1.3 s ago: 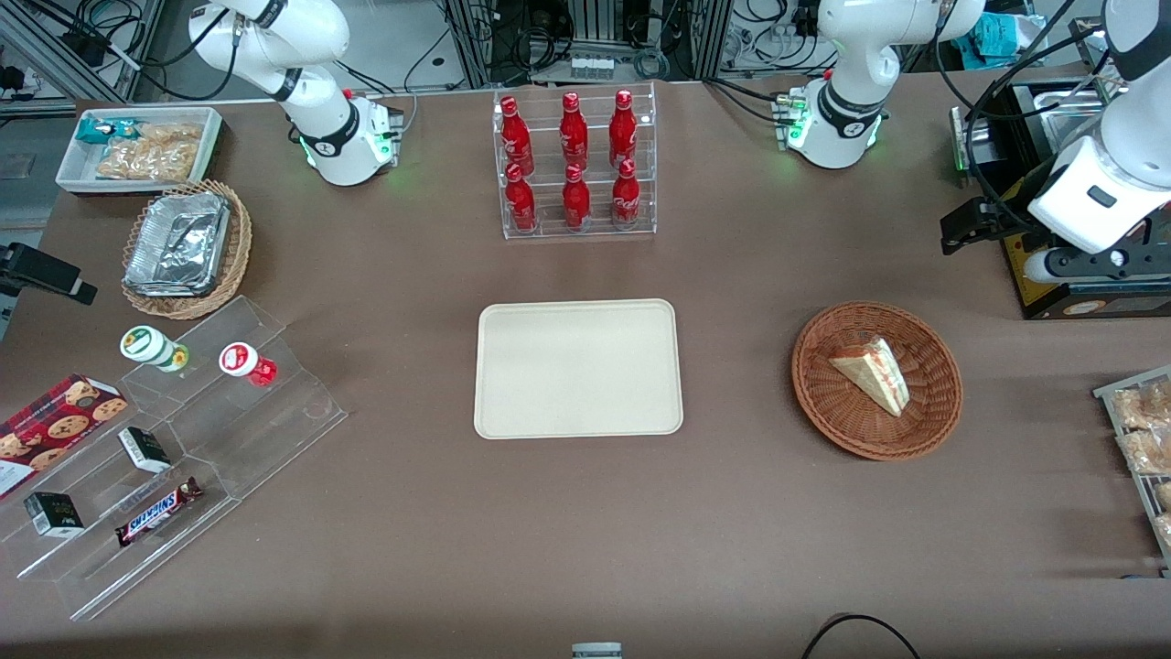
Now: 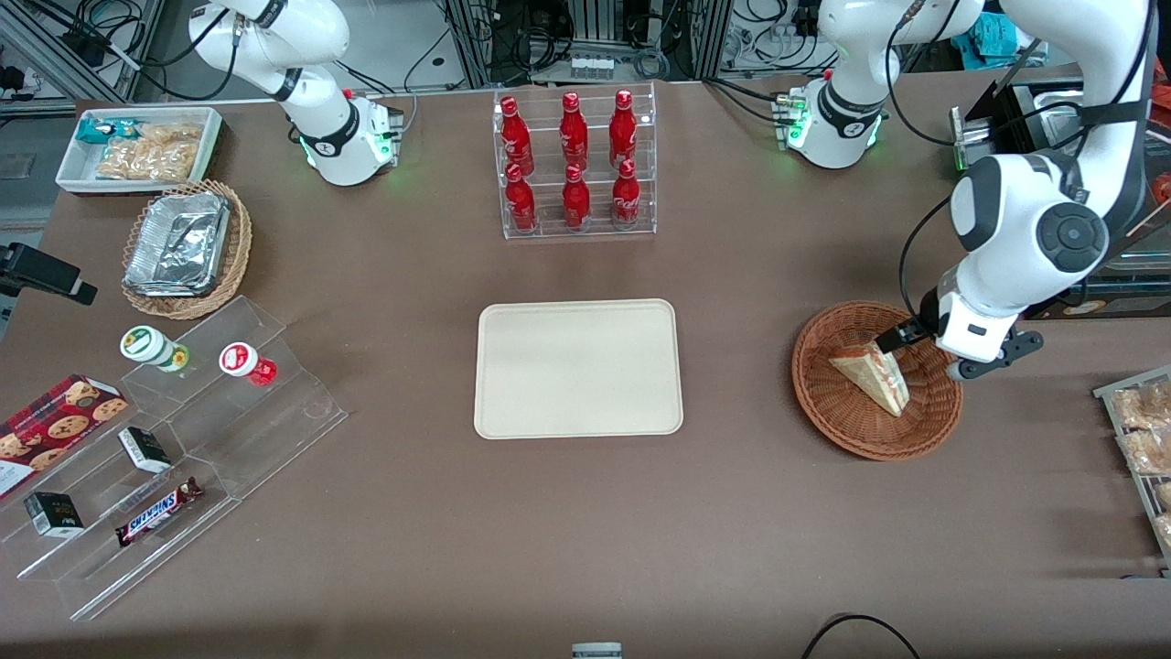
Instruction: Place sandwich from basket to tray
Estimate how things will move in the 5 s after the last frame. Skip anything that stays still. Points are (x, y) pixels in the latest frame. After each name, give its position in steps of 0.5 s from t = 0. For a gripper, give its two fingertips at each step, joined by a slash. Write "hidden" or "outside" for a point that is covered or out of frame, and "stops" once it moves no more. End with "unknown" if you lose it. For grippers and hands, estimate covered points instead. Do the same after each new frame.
wrapped triangular sandwich: (875, 373) (875, 373) (875, 372) (862, 367) (750, 374) (637, 371) (593, 367) (584, 367) stops
gripper: (885, 348)/(931, 326) (880, 378)/(900, 339) (864, 377)/(877, 349) (864, 352)/(872, 344) (753, 361)/(761, 359) (620, 350)/(628, 348) (586, 348)/(594, 346) (583, 349)/(591, 347) (568, 353)/(591, 348) (594, 343)/(647, 327) (707, 356)/(761, 335)

